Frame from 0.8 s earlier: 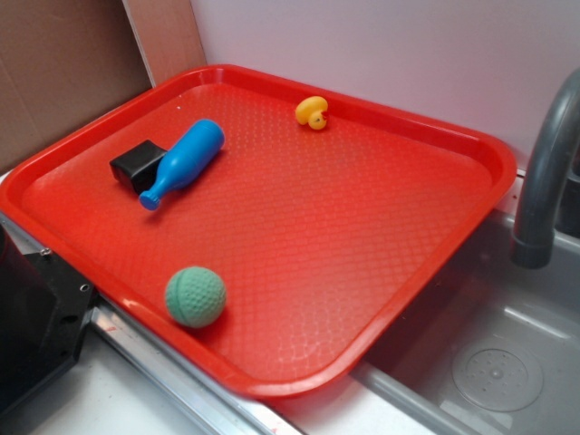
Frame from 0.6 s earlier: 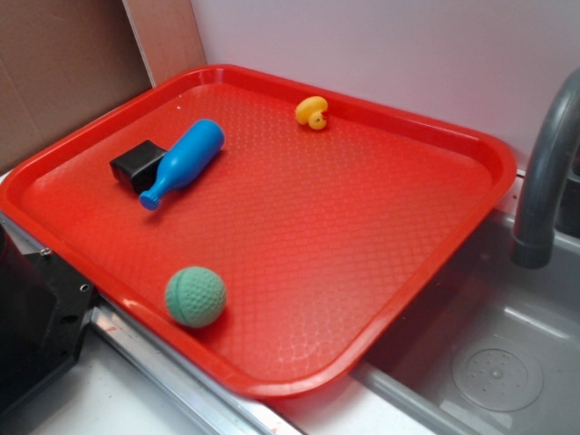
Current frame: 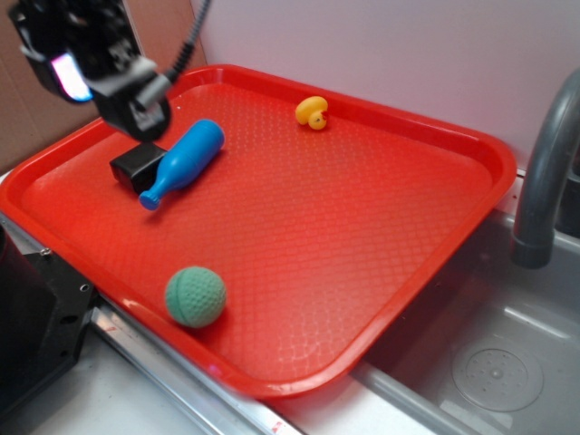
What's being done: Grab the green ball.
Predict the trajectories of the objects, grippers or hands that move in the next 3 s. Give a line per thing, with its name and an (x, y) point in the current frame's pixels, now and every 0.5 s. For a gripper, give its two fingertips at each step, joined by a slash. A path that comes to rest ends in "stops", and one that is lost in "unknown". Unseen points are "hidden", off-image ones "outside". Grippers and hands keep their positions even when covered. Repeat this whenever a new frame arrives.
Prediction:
green ball: (196, 297) (195, 297) (194, 296) (184, 276) (136, 185) (89, 93) (42, 2)
robot's right gripper: (92, 68)/(143, 91) (169, 203)/(211, 246) (191, 264)/(223, 318) (174, 272)/(198, 317) (165, 265)/(179, 290) (148, 198)/(160, 213) outside

